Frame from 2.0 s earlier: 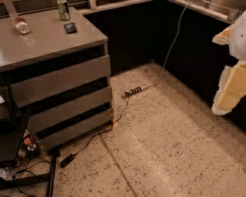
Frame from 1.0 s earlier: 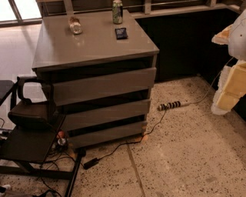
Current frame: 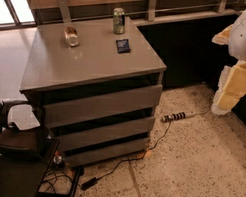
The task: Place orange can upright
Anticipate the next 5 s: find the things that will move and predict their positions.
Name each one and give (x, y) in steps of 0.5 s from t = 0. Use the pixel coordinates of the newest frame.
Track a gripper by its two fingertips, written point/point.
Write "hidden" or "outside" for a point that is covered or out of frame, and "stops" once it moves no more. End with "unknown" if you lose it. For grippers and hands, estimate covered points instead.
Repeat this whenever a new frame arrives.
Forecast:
orange can: (71, 37) (69, 43) (66, 51) (55, 61) (31, 74) (81, 66) (119, 67) (108, 67) (98, 67) (91, 67) (91, 67)
robot gripper: (216, 112)/(212, 40) (216, 112)/(212, 40) (216, 112)/(213, 40) (216, 112)/(213, 40) (216, 112)/(213, 40) (215, 112)/(212, 40) (216, 111)/(213, 40) (216, 111)/(213, 40) (216, 111)/(213, 40) (209, 105)/(210, 36) (186, 87)/(198, 25)

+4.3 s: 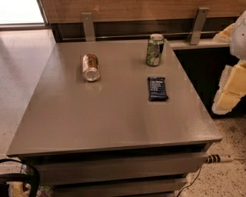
robot gripper: (216, 112)/(213, 39) (194, 93)/(202, 28) (171, 75)/(191, 18) (148, 58)/(177, 9) (106, 47)/(148, 9) (105, 43)/(145, 9) (101, 36)/(140, 8) (92, 28)/(132, 11) (78, 25)/(123, 16) (71, 32)/(117, 25) (67, 40)/(115, 32)

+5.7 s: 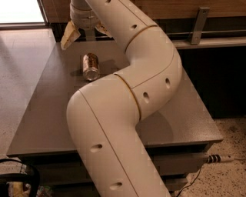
robot gripper: (63, 49)/(113, 38) (62, 48)/(111, 39) (61, 50)/(111, 44) (60, 52)/(110, 49) (59, 53)/(109, 53) (56, 54)/(108, 55) (54, 57)/(106, 58) (63, 64)/(114, 61) (68, 67)/(119, 62) (71, 69)/(121, 62) (73, 69)/(119, 63)

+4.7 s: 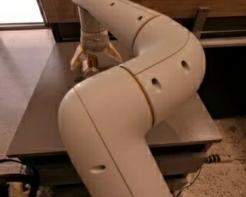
orange can: (91, 67) (91, 67) (91, 67) (92, 67) (95, 65) (94, 65) (94, 65) (98, 56) (105, 49) (110, 41) (111, 33)
robot gripper: (72, 69)/(122, 62) (73, 69)/(118, 63) (74, 70)/(113, 64) (77, 70)/(109, 65) (85, 72)/(105, 66) (85, 72)/(103, 67) (85, 72)/(103, 67) (89, 60)/(108, 56) (95, 52)/(114, 47) (99, 45)/(117, 38) (99, 35)/(115, 28)

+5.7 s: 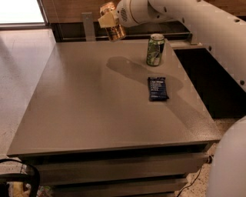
orange can: (113, 22) (109, 23) (106, 23) (101, 25) (95, 31) (94, 37) (94, 43) (93, 48) (93, 53) (92, 58) (93, 64)
robot gripper: (99, 23)/(113, 15) (96, 24)/(110, 15) (93, 25)/(107, 16) (88, 28)/(102, 17) (83, 34)/(97, 21) (82, 40)/(96, 26) (83, 46)/(96, 32) (82, 51)/(96, 37) (81, 56)/(95, 42) (81, 61)/(94, 48) (81, 66)/(95, 53)

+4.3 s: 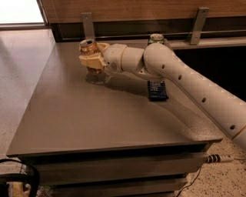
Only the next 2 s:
orange can: (91, 57) (93, 62) (94, 64) stops
robot gripper: (80, 60)/(94, 46) (81, 64)/(95, 52) (82, 66)/(96, 54) stops

